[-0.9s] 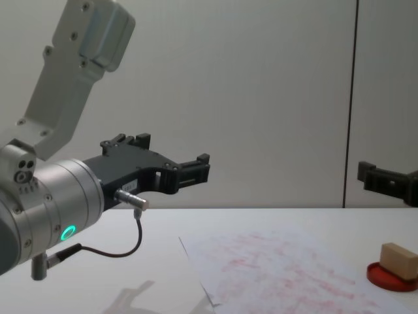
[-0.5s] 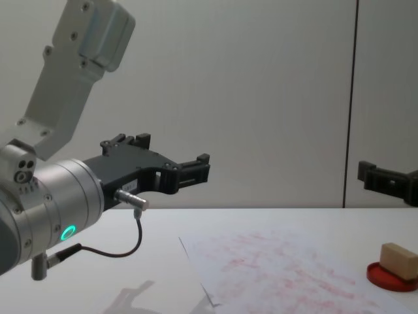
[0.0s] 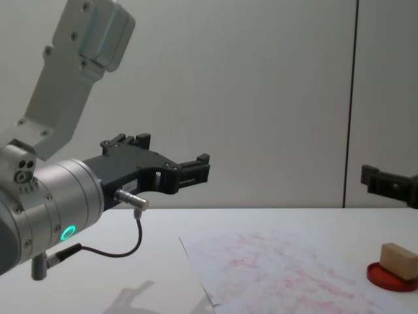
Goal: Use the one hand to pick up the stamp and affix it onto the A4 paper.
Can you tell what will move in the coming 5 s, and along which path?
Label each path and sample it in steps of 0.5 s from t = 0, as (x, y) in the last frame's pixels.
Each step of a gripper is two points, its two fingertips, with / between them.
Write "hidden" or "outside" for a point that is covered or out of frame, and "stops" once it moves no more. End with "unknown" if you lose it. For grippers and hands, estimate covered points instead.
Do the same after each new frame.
wooden block stamp: (400, 262) (400, 262) (400, 262) (400, 262) (399, 261) (393, 253) (368, 240) (347, 262) (327, 283) (322, 290) (324, 278)
right gripper: (365, 176)/(417, 169) (376, 203)/(417, 195) (379, 234)/(417, 225) (378, 254)/(417, 246) (387, 259)/(414, 254) (390, 249)/(404, 246) (367, 236)/(380, 232) (345, 257)/(359, 252) (324, 277)/(338, 272) (319, 285)/(333, 280) (322, 274)/(336, 269)

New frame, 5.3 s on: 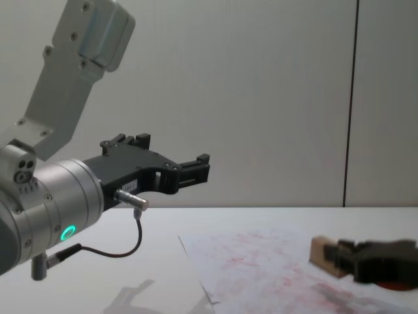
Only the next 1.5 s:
wooden block stamp: (329, 257) (350, 257) (371, 258) (391, 258)
right gripper: (328, 254)/(342, 249) (347, 255)/(362, 251) (367, 256)/(382, 252) (387, 258)/(402, 253)

